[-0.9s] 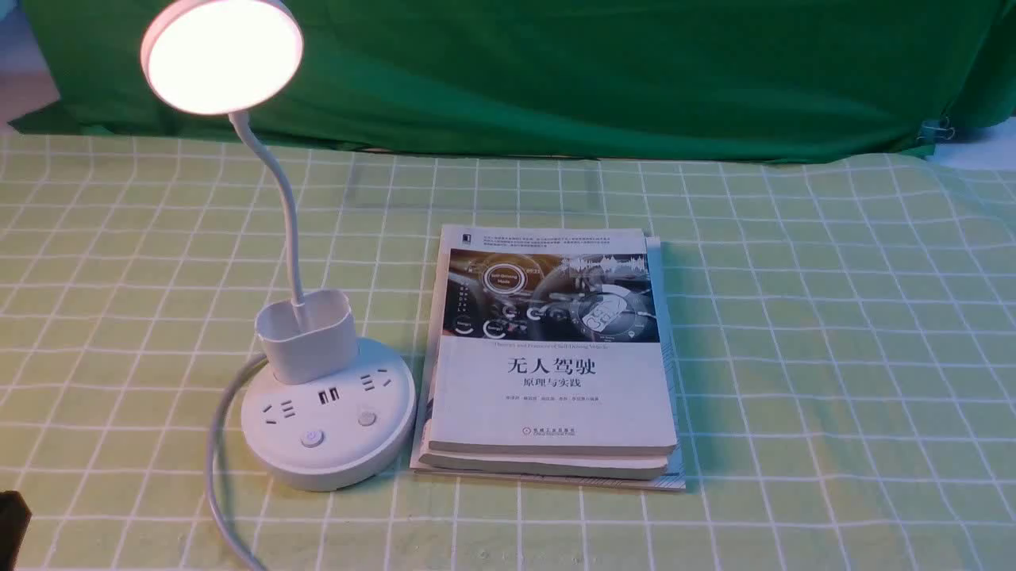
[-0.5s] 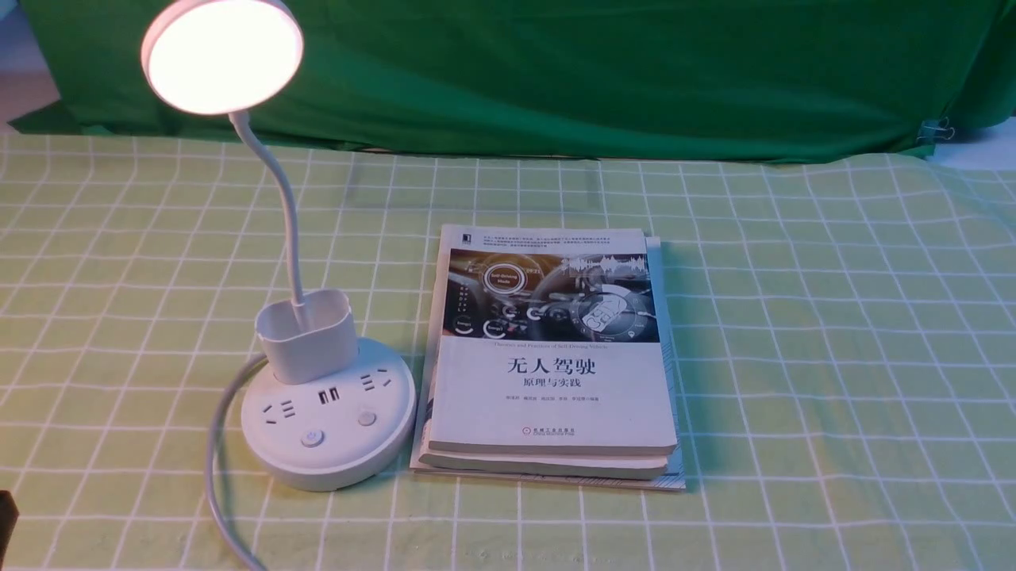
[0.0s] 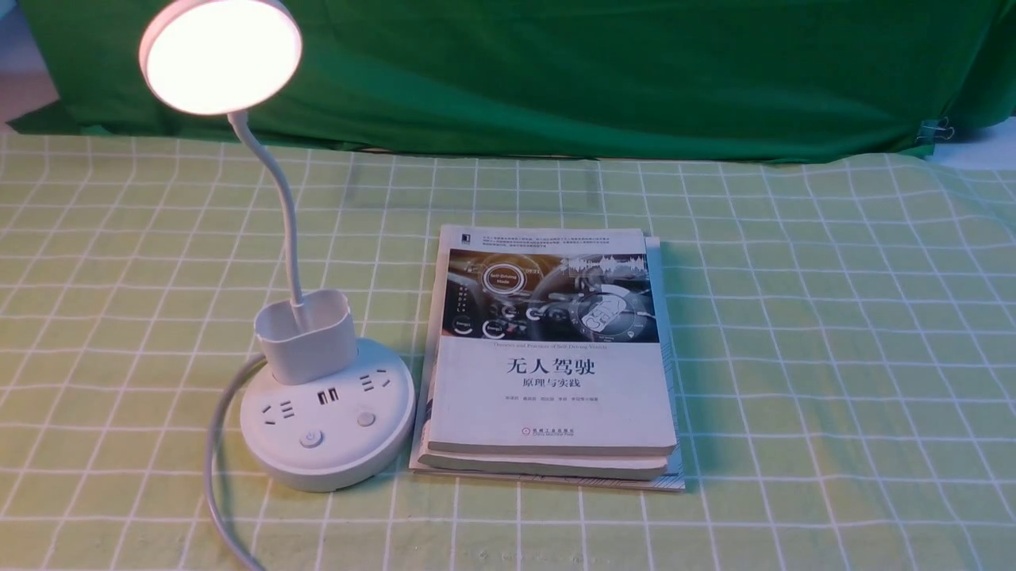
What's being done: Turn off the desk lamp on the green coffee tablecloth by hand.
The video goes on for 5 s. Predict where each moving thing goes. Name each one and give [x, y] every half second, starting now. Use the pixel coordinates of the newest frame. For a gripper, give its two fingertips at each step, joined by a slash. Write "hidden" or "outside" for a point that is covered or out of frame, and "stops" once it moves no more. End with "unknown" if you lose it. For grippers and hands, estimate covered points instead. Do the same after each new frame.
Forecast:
robot's left gripper: outside [75, 419]/[75, 419] [317, 497]/[318, 497] [389, 421]/[389, 422] [379, 402]/[379, 402] [376, 413]/[377, 413] [371, 388]/[371, 388] [378, 414]/[378, 414] [384, 391]/[384, 391] [387, 414]/[387, 414] [369, 402]/[370, 402]

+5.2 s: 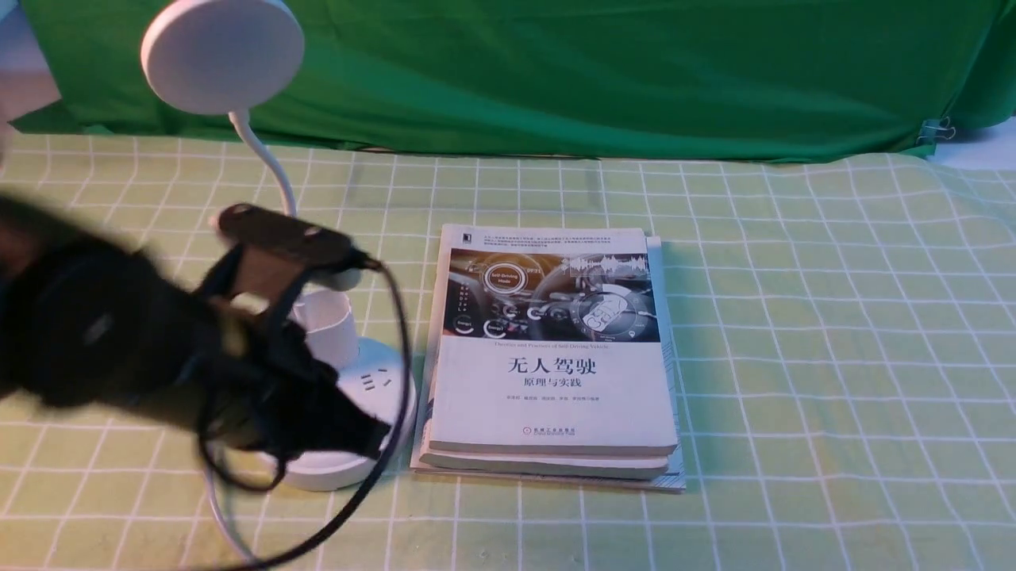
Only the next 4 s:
robot's left gripper: [342, 423]/[342, 423] [277, 441]/[279, 443] [276, 420]/[278, 422] [15, 391]/[16, 391] [16, 502]/[17, 502] stops

